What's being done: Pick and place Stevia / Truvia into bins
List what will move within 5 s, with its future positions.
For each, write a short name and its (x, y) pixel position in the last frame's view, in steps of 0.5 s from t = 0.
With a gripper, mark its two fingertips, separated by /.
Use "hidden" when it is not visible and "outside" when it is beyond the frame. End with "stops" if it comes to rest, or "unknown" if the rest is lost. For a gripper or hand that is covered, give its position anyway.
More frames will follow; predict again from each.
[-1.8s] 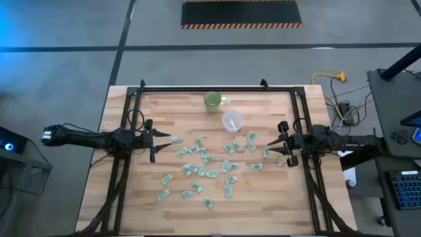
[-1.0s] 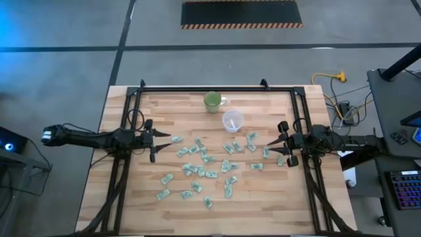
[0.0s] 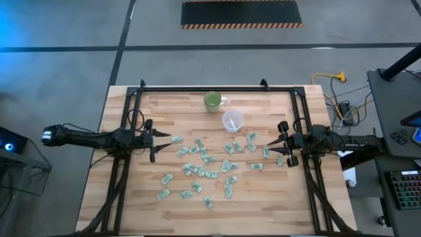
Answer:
green sweetener packet: (177, 139) (177, 139) (177, 139) (177, 139) (177, 139) (177, 139) (177, 139) (177, 139) (178, 138) (190, 134) (215, 124)
robot's left gripper: (171, 137)/(172, 144) (171, 137)/(172, 144) (171, 137)/(172, 144) (171, 136)/(172, 143) (171, 132)/(172, 139) (173, 135)/(174, 143) (172, 135)/(173, 142) (175, 135)/(176, 141) (176, 138)/(177, 141) (190, 132)/(190, 133) (217, 122)/(217, 122)
robot's right gripper: (268, 149)/(267, 146) (268, 149)/(267, 146) (276, 142)/(275, 139) (278, 141)/(278, 137) (278, 141)/(278, 138) (277, 142)/(276, 139) (272, 144)/(271, 140) (269, 145)/(268, 142) (268, 145)/(268, 142) (265, 146)/(264, 143) (262, 142)/(262, 139)

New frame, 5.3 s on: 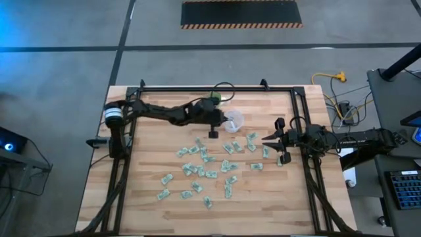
green sweetener packet: (252, 136) (252, 136) (252, 136) (252, 136) (252, 136) (252, 137) (253, 139) (253, 137) (249, 125) (243, 120) (237, 122)
robot's left gripper: (227, 118)/(227, 118) (229, 114)/(229, 119) (209, 124)/(208, 133) (189, 132)/(188, 141) (182, 130)/(182, 139) (183, 131)/(183, 140) (184, 132)/(184, 141) (184, 132)/(184, 141) (184, 132)/(184, 141) (185, 133)/(184, 141) (188, 135)/(188, 143)
robot's right gripper: (262, 143)/(262, 140) (261, 144)/(261, 141) (260, 140)/(260, 138) (258, 135)/(258, 133) (253, 136)/(254, 133) (251, 137)/(252, 132) (253, 139)/(254, 134) (254, 136)/(255, 135) (253, 128)/(253, 128) (239, 120)/(239, 120) (235, 120)/(235, 117)

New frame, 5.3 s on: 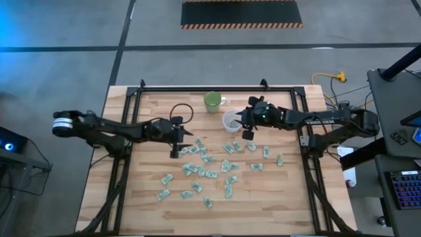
green sweetener packet: (199, 142) (199, 142) (199, 142) (199, 142) (204, 137) (216, 126) (229, 120) (233, 120) stops
robot's left gripper: (193, 136)/(193, 144) (200, 138)/(199, 146) (201, 135)/(200, 143) (200, 139)/(199, 141) (204, 136)/(204, 136) (216, 124)/(216, 124) (231, 120)/(231, 120) (229, 114)/(230, 118) (216, 123)/(215, 130) (192, 139)/(192, 146) (185, 136)/(184, 144)
robot's right gripper: (235, 120)/(236, 115) (237, 125)/(238, 121) (238, 125)/(238, 121) (238, 125)/(238, 122) (239, 124)/(240, 122) (259, 124)/(260, 121) (261, 126)/(262, 124) (261, 128)/(262, 126) (254, 146)/(254, 143) (252, 145)/(253, 142) (250, 146)/(252, 141)

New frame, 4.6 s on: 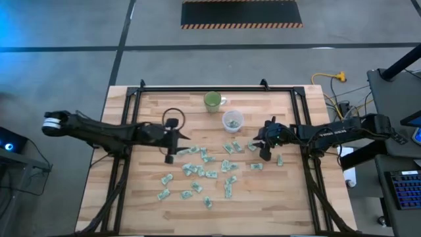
green sweetener packet: (251, 146) (251, 146) (251, 145) (245, 136) (239, 126) (236, 125) (232, 123) (228, 122) stops
green sweetener packet: (182, 152) (182, 152) (182, 152) (182, 152) (182, 152) (182, 152) (182, 152) (182, 152) (190, 145) (197, 137) (208, 129)
robot's left gripper: (190, 139)/(189, 146) (184, 136)/(184, 143) (185, 137)/(185, 144) (185, 137)/(185, 144) (186, 132)/(186, 139) (188, 130)/(188, 137) (189, 136)/(188, 142) (182, 145)/(182, 152) (182, 150)/(181, 154) (184, 145)/(184, 145) (208, 128)/(208, 128)
robot's right gripper: (252, 144)/(253, 140) (250, 147)/(251, 141) (248, 147)/(249, 142) (247, 141)/(247, 141) (239, 126)/(239, 126) (233, 117)/(233, 115) (235, 120)/(236, 114) (239, 128)/(240, 122) (242, 131)/(243, 126) (245, 133)/(245, 128) (256, 137)/(257, 134)

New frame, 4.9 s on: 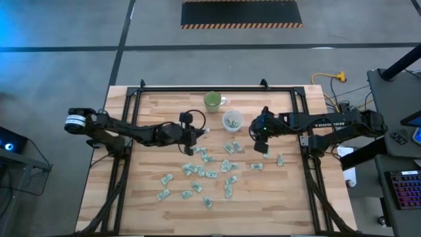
green sweetener packet: (205, 131) (220, 123) (231, 115) (231, 117) (232, 120) stops
green sweetener packet: (266, 152) hidden hidden hidden hidden (266, 152) (265, 152) (253, 143) (244, 129) (236, 115) (233, 117)
robot's left gripper: (205, 130)/(205, 130) (221, 121)/(221, 122) (229, 113)/(229, 114) (229, 109)/(230, 114) (211, 118)/(211, 126) (200, 129)/(200, 136) (195, 134)/(195, 141) (192, 134)/(192, 141) (187, 138)/(188, 144) (188, 141)/(188, 148) (189, 143)/(190, 150)
robot's right gripper: (253, 136)/(253, 132) (261, 142)/(262, 139) (261, 145)/(262, 142) (260, 146)/(261, 143) (265, 152)/(266, 149) (265, 153)/(266, 150) (265, 152)/(265, 152) (251, 143)/(251, 143) (239, 117)/(240, 117) (236, 112)/(236, 111) (235, 114)/(237, 110)

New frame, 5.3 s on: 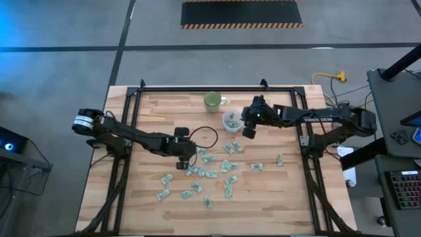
green sweetener packet: (193, 149) (193, 150) (199, 145) (210, 137) (220, 128) (229, 115) (231, 115) (231, 117) stops
robot's left gripper: (193, 144)/(193, 151) (191, 144)/(191, 151) (191, 150)/(191, 151) (202, 140)/(202, 140) (217, 122)/(217, 122) (226, 113)/(226, 113) (229, 112)/(229, 113) (226, 105)/(227, 111) (203, 111)/(204, 118) (197, 119)/(197, 125) (193, 122)/(194, 128)
robot's right gripper: (241, 119)/(243, 115) (247, 132)/(248, 128) (251, 144)/(252, 140) (253, 153)/(253, 150) (252, 157)/(253, 155) (252, 158)/(253, 155) (252, 157)/(253, 155) (256, 156)/(256, 154) (271, 151)/(273, 150) (276, 157)/(278, 156) (276, 159)/(278, 158)

